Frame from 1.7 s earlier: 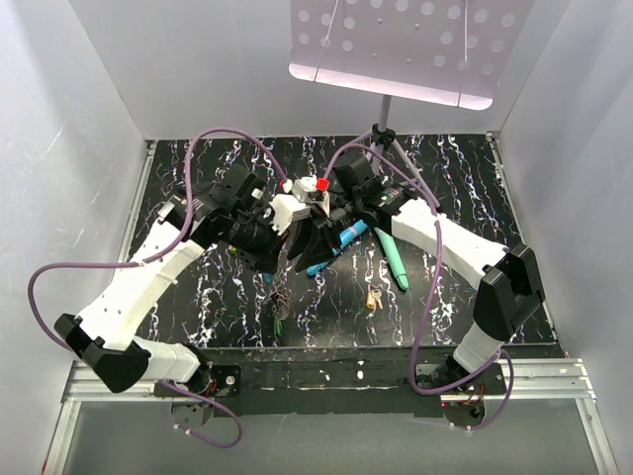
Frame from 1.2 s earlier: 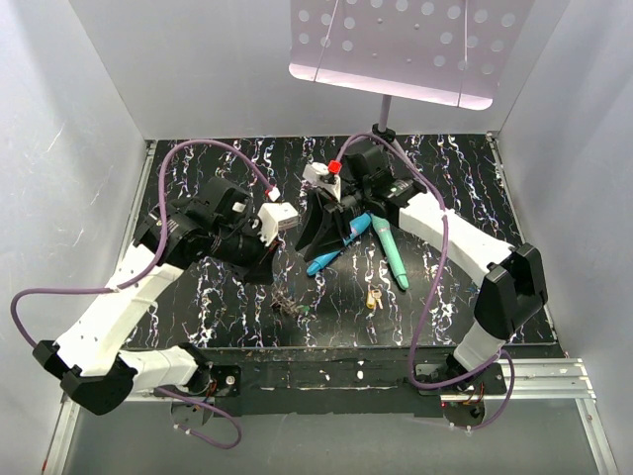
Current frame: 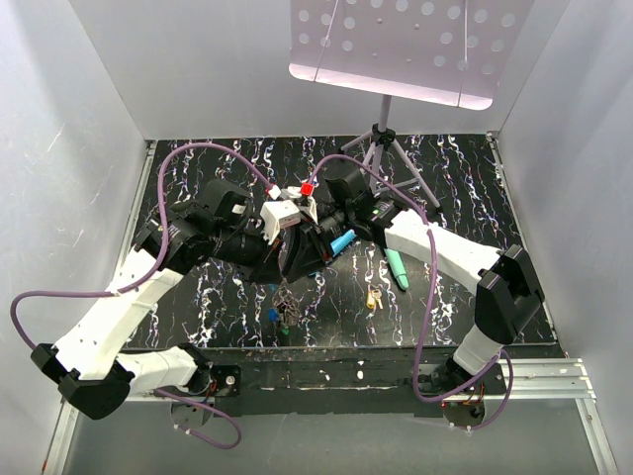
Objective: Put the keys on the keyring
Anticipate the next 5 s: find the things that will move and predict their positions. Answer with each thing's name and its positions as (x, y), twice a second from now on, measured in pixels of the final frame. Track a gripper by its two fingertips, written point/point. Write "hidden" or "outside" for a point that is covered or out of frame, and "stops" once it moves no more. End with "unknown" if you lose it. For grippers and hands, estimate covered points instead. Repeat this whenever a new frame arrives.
keyring bunch with blue tag: (284, 307) (284, 307) (292, 301) (298, 293) (291, 284) (288, 281) (283, 280) (282, 291) (284, 290) (286, 293) (295, 291)
robot's left gripper: (280, 280)/(281, 281) (281, 279)/(281, 280) (248, 258)/(273, 282) (266, 252)/(282, 271) (267, 255)/(276, 269) (271, 256)/(276, 266) (271, 257)/(275, 264) (275, 259)/(277, 262) (278, 263)/(279, 264) (281, 264)/(281, 265) (287, 269)/(287, 271)
robot's right gripper: (286, 280)/(282, 275) (283, 279)/(283, 279) (287, 278)/(287, 278) (295, 259)/(295, 259) (290, 260)/(290, 260) (283, 258)/(283, 258) (281, 260)/(281, 260) (280, 260)/(280, 260) (281, 263)/(281, 263) (292, 267)/(284, 255) (295, 271)/(287, 259)

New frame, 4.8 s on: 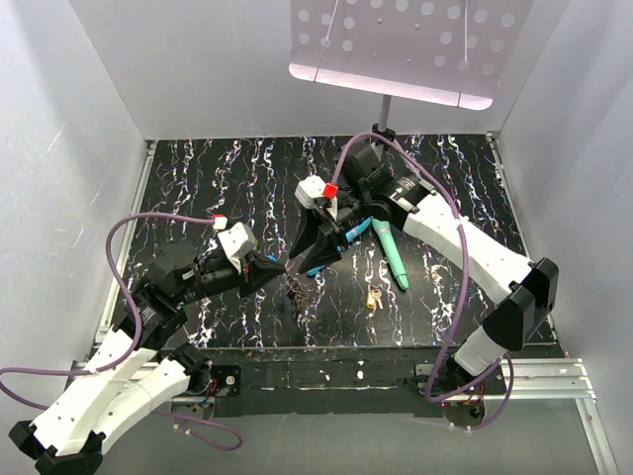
keyring bunch with blue tag: (295, 289) (294, 294) (294, 300) (294, 303) (294, 304) (294, 304) (291, 300) (290, 301) stops
robot's left gripper: (285, 267)/(286, 269) (287, 270)/(288, 271) (286, 269)/(287, 271) (285, 269)/(286, 271) (259, 272)/(269, 291) (274, 272)/(281, 286) (279, 270)/(283, 279) (282, 271)/(284, 276) stops
robot's right gripper: (297, 271)/(289, 258) (293, 270)/(288, 263) (292, 276)/(288, 271) (287, 273)/(287, 273) (295, 283)/(295, 283) (288, 279)/(288, 279) (285, 275)/(285, 275) stops

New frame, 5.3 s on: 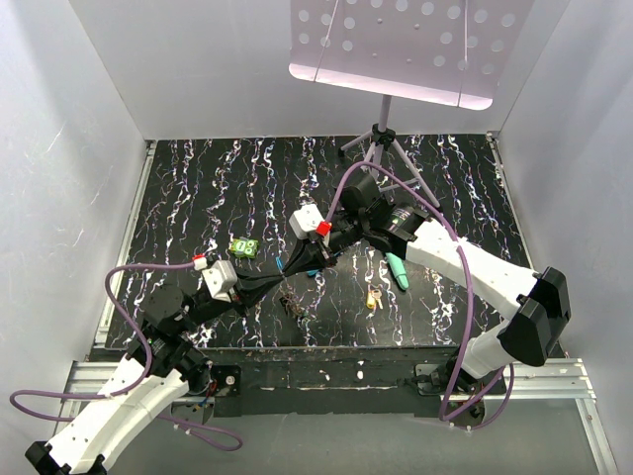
robot's left gripper: (281, 274)/(282, 275) (279, 274)/(280, 275) (279, 273)/(280, 275) (272, 265)/(278, 274) (276, 268)/(279, 272) (278, 271)/(279, 272) (278, 275)/(279, 276) (278, 272)/(279, 273) (281, 272)/(281, 273) (276, 274)/(277, 275) (276, 275)/(276, 276)
robot's right gripper: (283, 274)/(282, 274) (284, 276)/(283, 274) (282, 275)/(282, 275) (281, 272)/(281, 272) (280, 271)/(280, 271) (280, 271)/(280, 271) (290, 274)/(281, 256) (299, 250)/(289, 229) (334, 273)/(331, 251) (357, 286)/(361, 266) (364, 290)/(374, 274)

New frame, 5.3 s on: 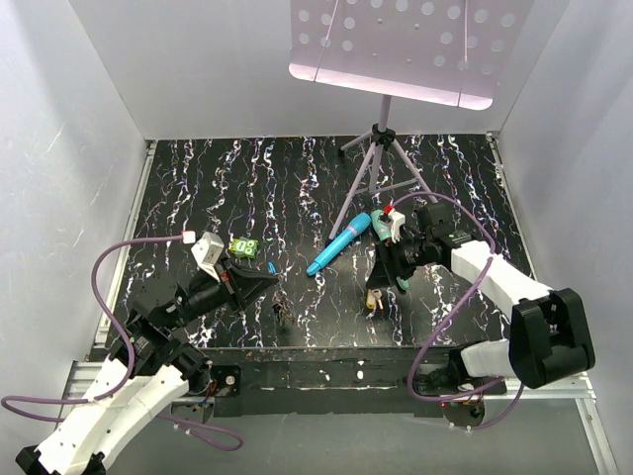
keyring bunch with blue tag: (281, 302) (279, 308) (284, 307) (280, 309) (281, 307) (283, 308) (283, 307) (285, 306) (283, 297) (282, 285) (292, 265)
key with yellow tag: (374, 297) (374, 297) (374, 297) (374, 297) (374, 297) (374, 297) (374, 297) (368, 292) (353, 275) (335, 259) (309, 242)
robot's left gripper: (277, 276)/(278, 277) (276, 280)/(276, 281) (276, 280)/(276, 280) (276, 280)/(277, 281) (275, 280)/(276, 281) (275, 281)/(276, 282) (276, 282)/(276, 283) (276, 282)/(276, 283) (276, 274)/(277, 276) (288, 254)/(288, 256) (290, 242)/(291, 244)
robot's right gripper: (366, 285)/(378, 278) (366, 284)/(376, 283) (367, 278)/(377, 279) (370, 278)/(379, 280) (371, 281)/(377, 283) (369, 286)/(374, 287) (371, 287)/(372, 287) (370, 287)/(370, 287) (368, 252)/(368, 252) (334, 253)/(334, 253) (310, 240)/(310, 240)

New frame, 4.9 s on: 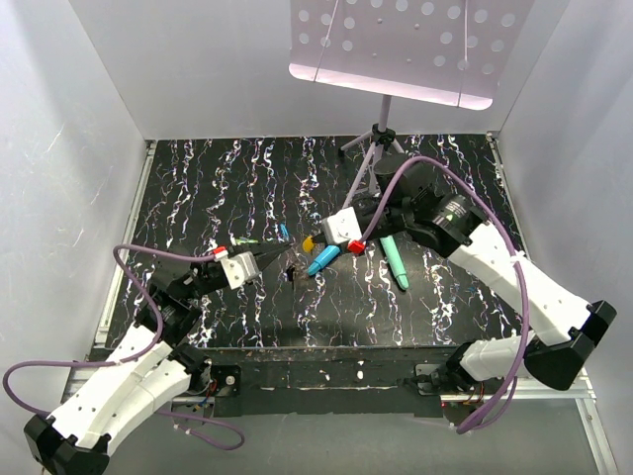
key with yellow tag: (309, 242) (309, 240) (304, 237) (302, 237) (300, 238) (298, 239) stops
robot's right gripper: (311, 240)/(311, 240) (306, 240)/(306, 240) (302, 234)/(302, 234) (299, 233)/(299, 233) (297, 233)/(297, 233) (295, 235)/(295, 235) stops

